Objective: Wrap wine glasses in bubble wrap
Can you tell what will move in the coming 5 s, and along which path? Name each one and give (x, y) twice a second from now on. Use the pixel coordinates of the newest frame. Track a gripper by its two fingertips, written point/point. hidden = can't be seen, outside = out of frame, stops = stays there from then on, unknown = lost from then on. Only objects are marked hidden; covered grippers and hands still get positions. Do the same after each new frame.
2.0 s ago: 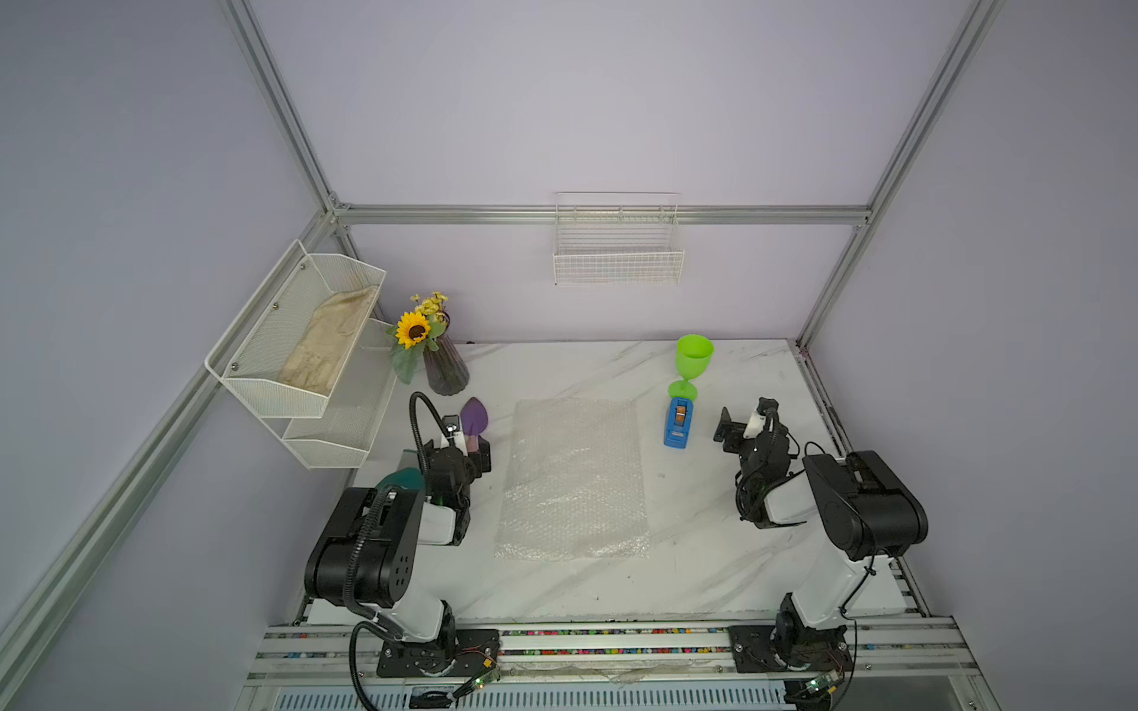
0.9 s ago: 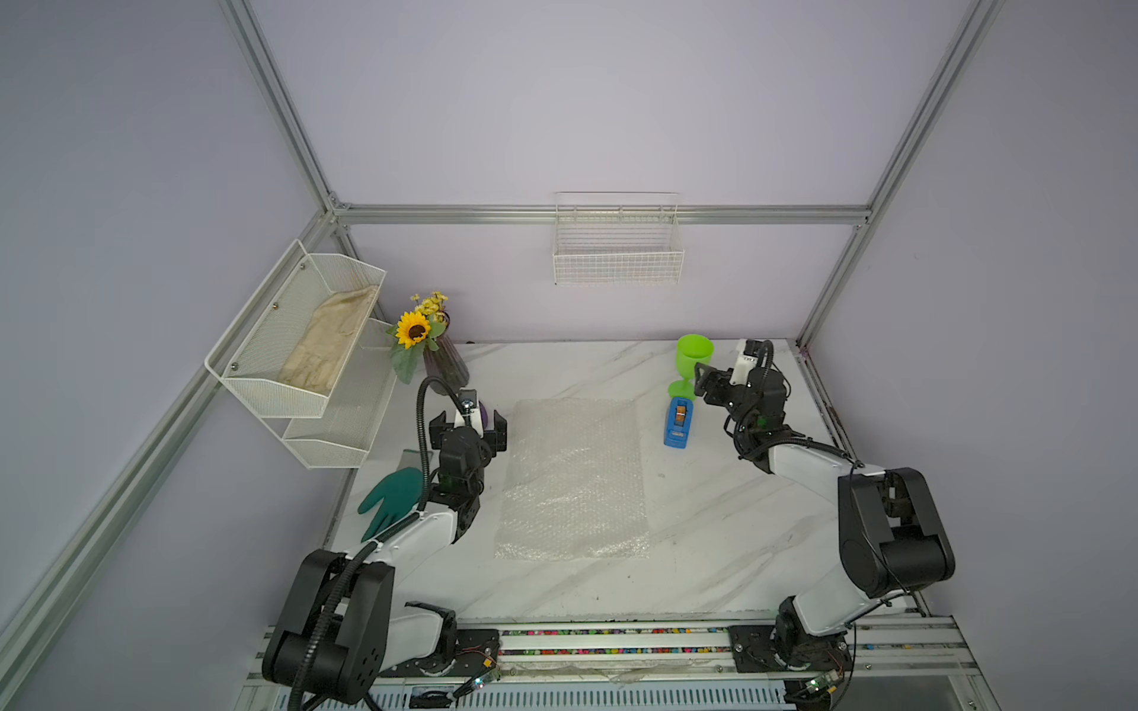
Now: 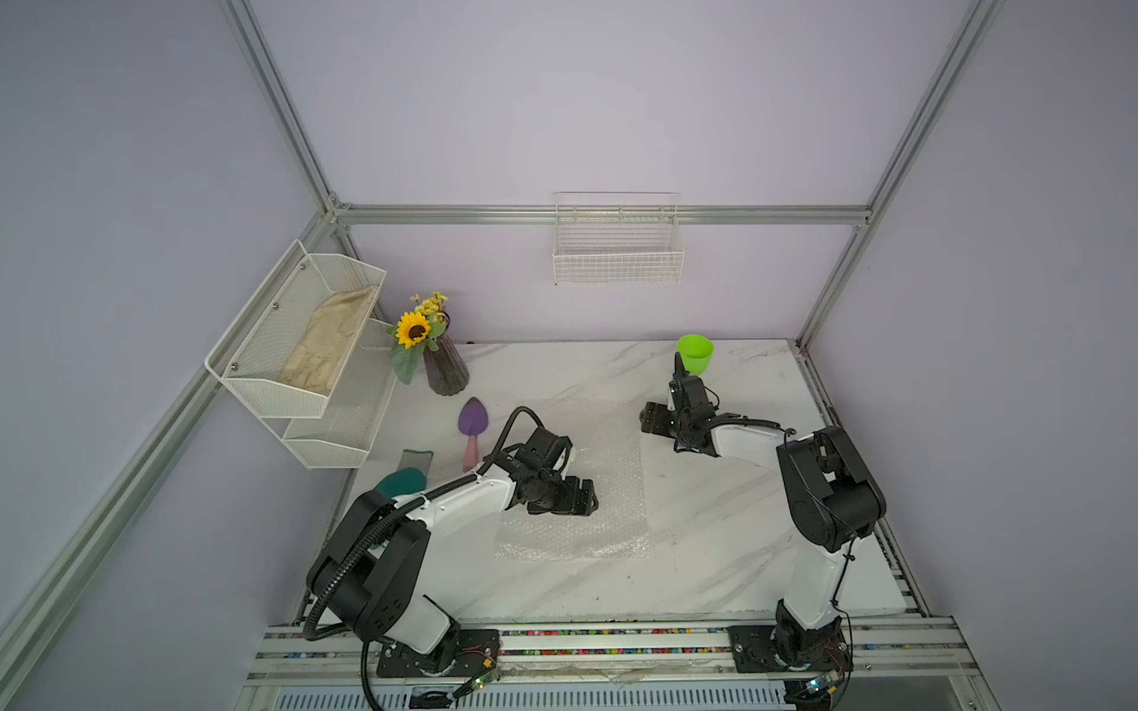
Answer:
clear bubble wrap sheet: (573, 482) (574, 482) (585, 491) (592, 467) (600, 464) (607, 471) (620, 492) stops
robot's left gripper: (560, 506)/(596, 506) (542, 532)/(580, 531) (520, 515)/(559, 513) (528, 460)/(564, 463) (546, 459)/(583, 461) (542, 494)/(574, 492) (523, 497)/(547, 497) (523, 480)/(530, 481) (513, 462)/(538, 466) (513, 471)/(540, 470) (515, 496)/(540, 491)
robot's right gripper: (641, 415)/(669, 421) (588, 412)/(611, 412) (628, 455)/(656, 455) (649, 519)/(679, 524) (608, 440)/(636, 442) (642, 471)/(671, 475) (663, 424)/(696, 431) (690, 386)/(723, 385) (676, 370)/(709, 363) (675, 357)/(700, 351) (681, 348)/(713, 338)

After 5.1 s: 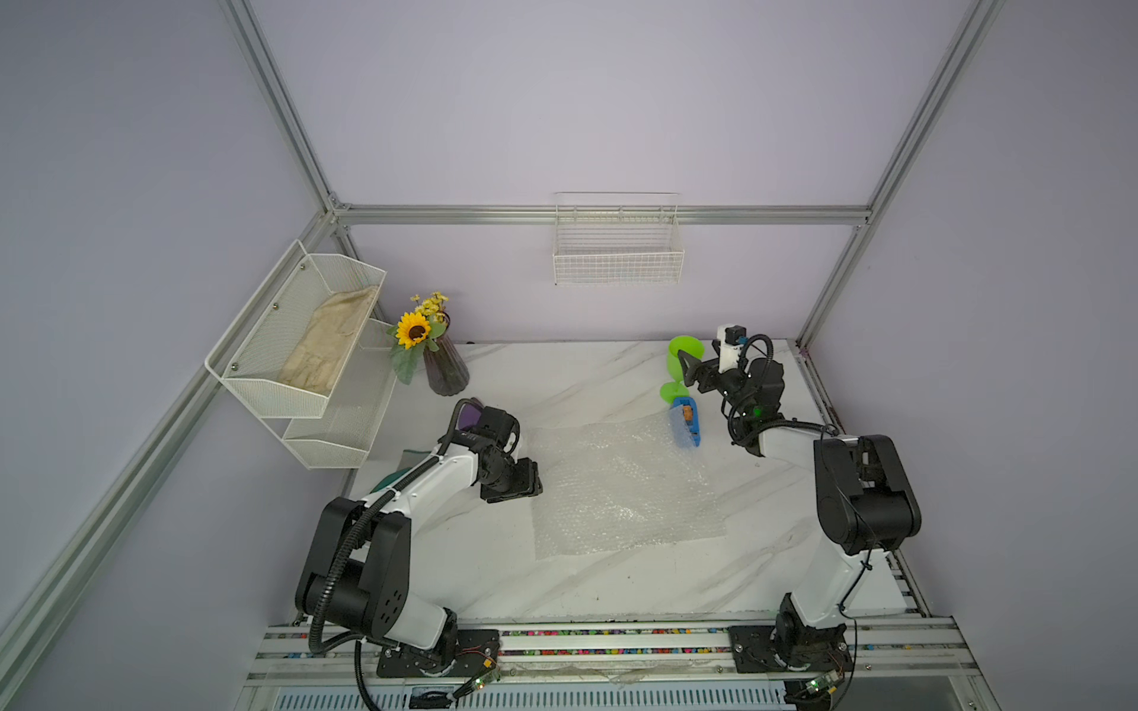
green plastic wine glass: (683, 366) (681, 366) (681, 364) (685, 352) (645, 391) (604, 462) (569, 494) (564, 488) (565, 491) (576, 482) (580, 484)
clear bubble wrap sheet: (624, 487) (624, 487) (624, 487) (624, 487) (624, 487) (605, 491) (592, 486) (584, 484) (580, 485) (590, 483) (606, 484)
robot's left gripper: (516, 495)/(541, 490) (515, 493)/(541, 488) (513, 494)/(539, 489) (516, 500)/(540, 493) (531, 503)/(545, 497) (518, 502)/(518, 502) (510, 486)/(510, 486) (505, 486)/(505, 486) (508, 477)/(508, 477) (532, 463)/(533, 463) (570, 455)/(571, 455)
robot's right gripper: (680, 352)/(713, 342) (668, 372)/(698, 362) (665, 362)/(690, 351) (678, 336)/(705, 326) (635, 375)/(656, 377) (583, 450)/(604, 459) (552, 467)/(575, 476) (547, 460)/(569, 471) (546, 467)/(571, 476) (568, 453)/(600, 465) (585, 460)/(607, 468)

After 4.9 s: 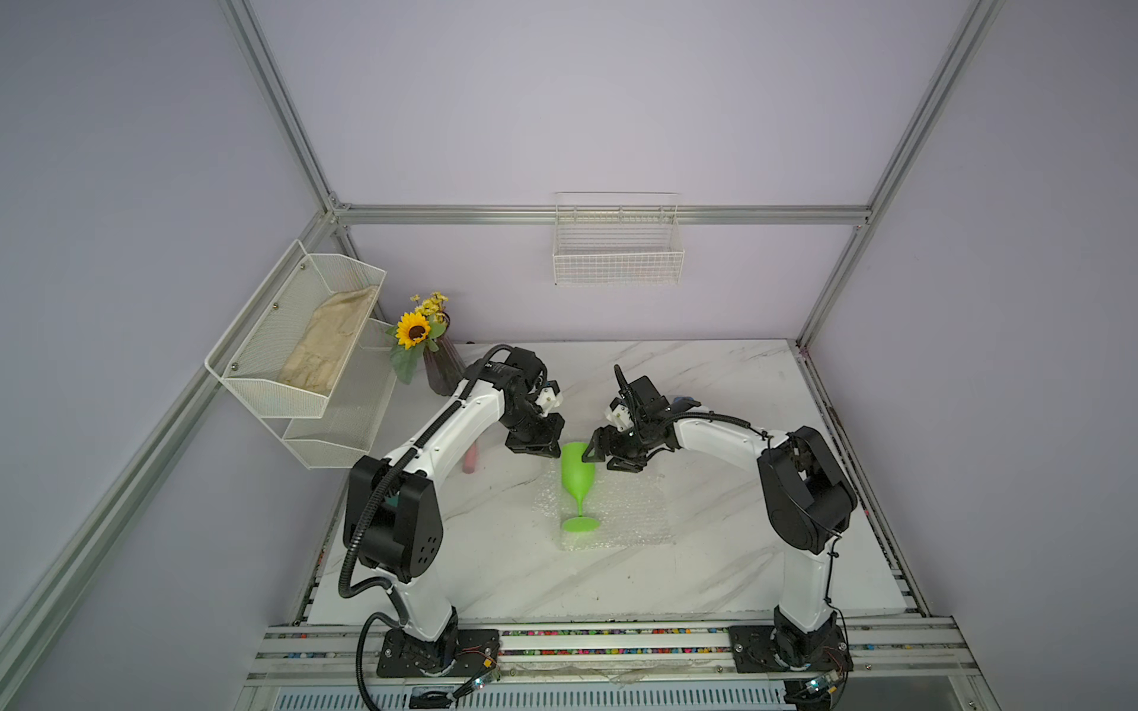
green plastic wine glass: (580, 482) (581, 492) (587, 491) (587, 490) (591, 489) (596, 492) (599, 498) (596, 498) (581, 499) (559, 502) (545, 506)
clear bubble wrap sheet: (605, 483) (612, 485) (617, 485) (617, 485) (618, 483) (613, 483) (615, 485) (612, 487) (597, 491) (574, 497) (557, 502)
robot's left gripper: (560, 455)/(560, 455) (601, 464)/(601, 464) (613, 473)/(614, 473) (617, 475)/(617, 475) (598, 454)/(617, 455) (551, 474)/(587, 467) (569, 479)/(600, 461) (576, 472)/(603, 454) (567, 469)/(591, 459) (541, 474)/(570, 473) (538, 471)/(568, 479)
robot's right gripper: (583, 459)/(607, 467) (608, 465)/(633, 475) (614, 444)/(629, 456) (608, 452)/(614, 458) (609, 457)/(610, 458) (604, 469)/(605, 469) (604, 472)/(605, 473) (603, 473)/(604, 474) (597, 472)/(612, 477) (601, 472)/(619, 476) (597, 482)/(614, 488)

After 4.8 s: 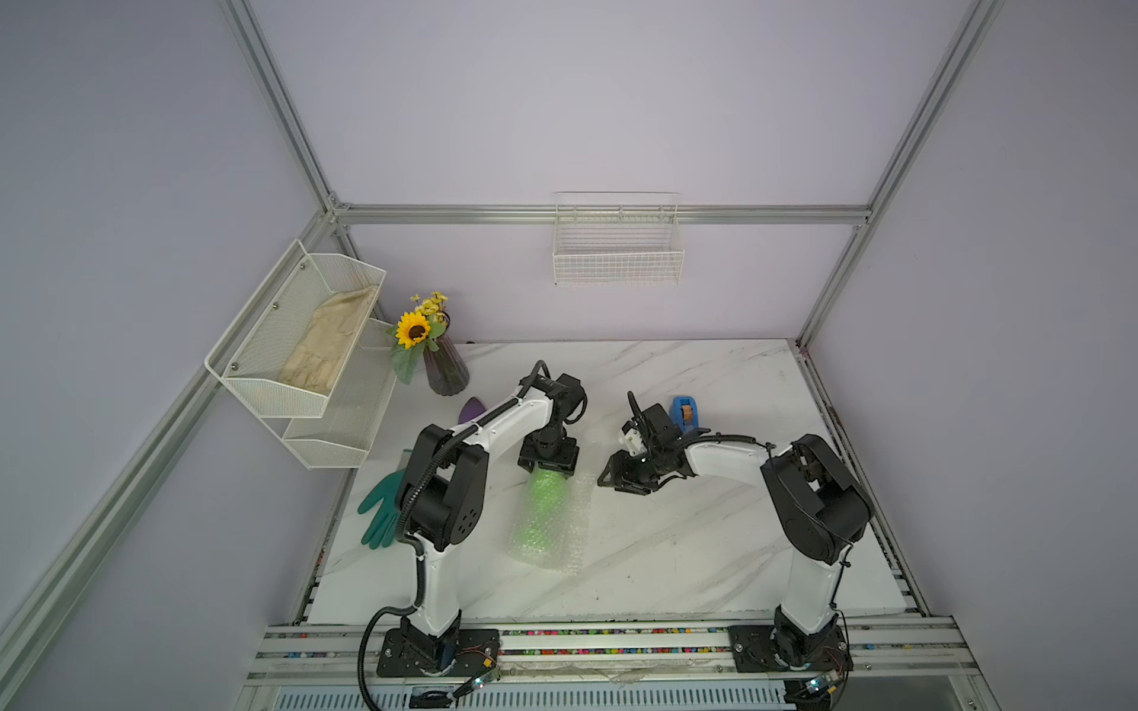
green plastic wine glass: (544, 505) (546, 508) (545, 508) (545, 507) (566, 507) (575, 507) (578, 507) (578, 507) (578, 506) (583, 501) (588, 495)
clear bubble wrap sheet: (557, 501) (557, 503) (554, 503) (553, 502) (574, 500) (583, 499) (587, 499) (589, 499) (589, 499) (591, 492) (594, 485)
robot's left gripper: (536, 472)/(566, 478) (539, 472)/(567, 483) (539, 471)/(567, 483) (538, 472)/(566, 481) (556, 475)/(581, 472) stops
robot's right gripper: (599, 483)/(616, 488) (594, 481)/(609, 488) (572, 489)/(584, 496) (578, 502)/(579, 503) (587, 478)/(589, 478) (580, 476)/(598, 484) (584, 483)/(603, 490) (608, 467)/(638, 475) (596, 489)/(619, 500) (582, 495)/(599, 501) (594, 488)/(595, 488)

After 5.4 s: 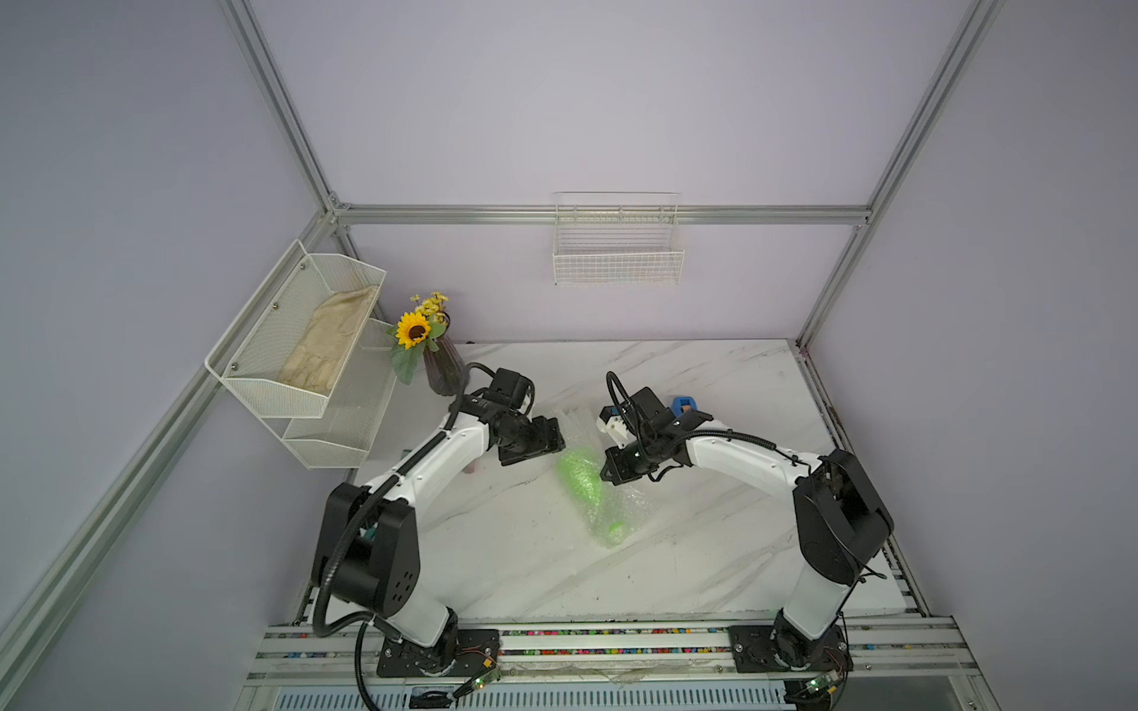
clear bubble wrap sheet: (596, 480) (598, 472) (595, 489) (595, 503) stops
robot's left gripper: (529, 454)/(563, 445) (501, 408)/(535, 409) (550, 407)/(573, 422) (587, 459)/(592, 495) (588, 472)/(589, 517) (591, 485)/(591, 515) (590, 494)/(590, 503) (584, 498)/(584, 501) stops
robot's right gripper: (602, 477)/(604, 476) (617, 475)/(617, 474) (623, 489)/(622, 487) (621, 499)/(621, 497) (621, 494)/(621, 492) (619, 498)/(618, 496) (619, 498)/(619, 496) (631, 470)/(635, 447) (687, 402)/(700, 401) (691, 423)/(698, 427) (685, 422)/(691, 426)

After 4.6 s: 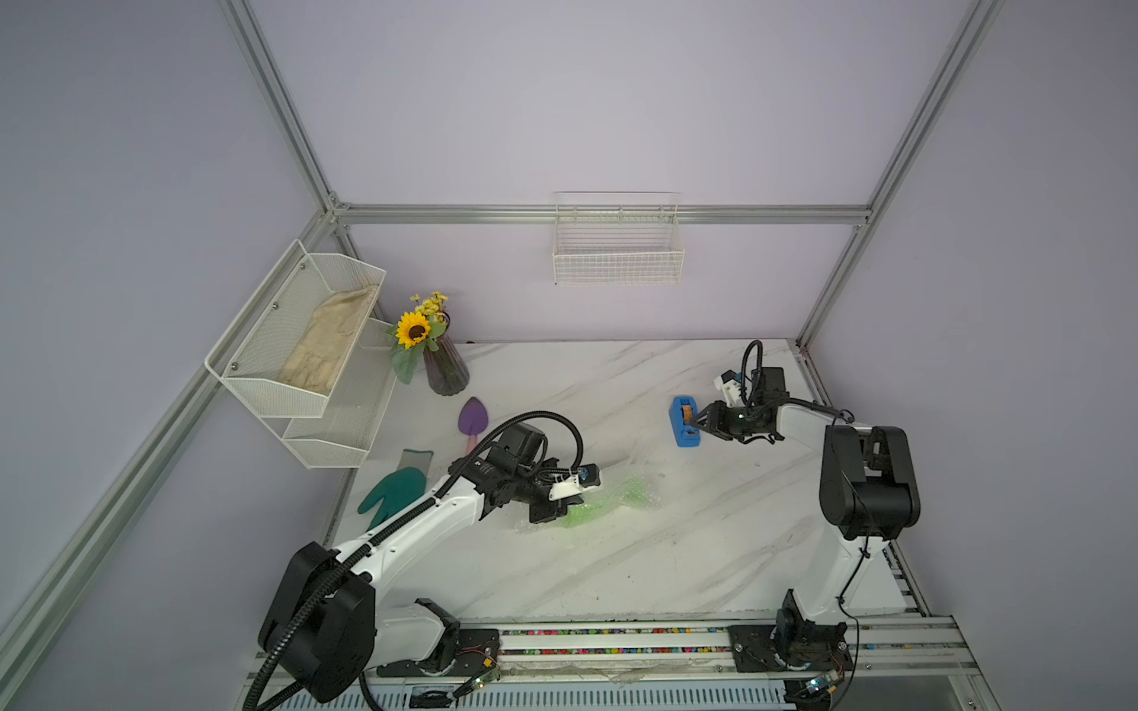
blue tape dispenser: (685, 421) (685, 421) (683, 423) (681, 423) (680, 416) (678, 412) (677, 417) (677, 410) (679, 383) (679, 387) (673, 396)
robot's right gripper: (690, 422)/(698, 425) (685, 422)/(691, 426) (681, 425)/(684, 427) (681, 424)/(681, 424) (678, 411)/(679, 412) (677, 403)/(677, 404) (677, 404)/(677, 405) (679, 388)/(679, 389) (684, 355)/(684, 356) (685, 352)/(685, 353) (648, 420)/(649, 422)

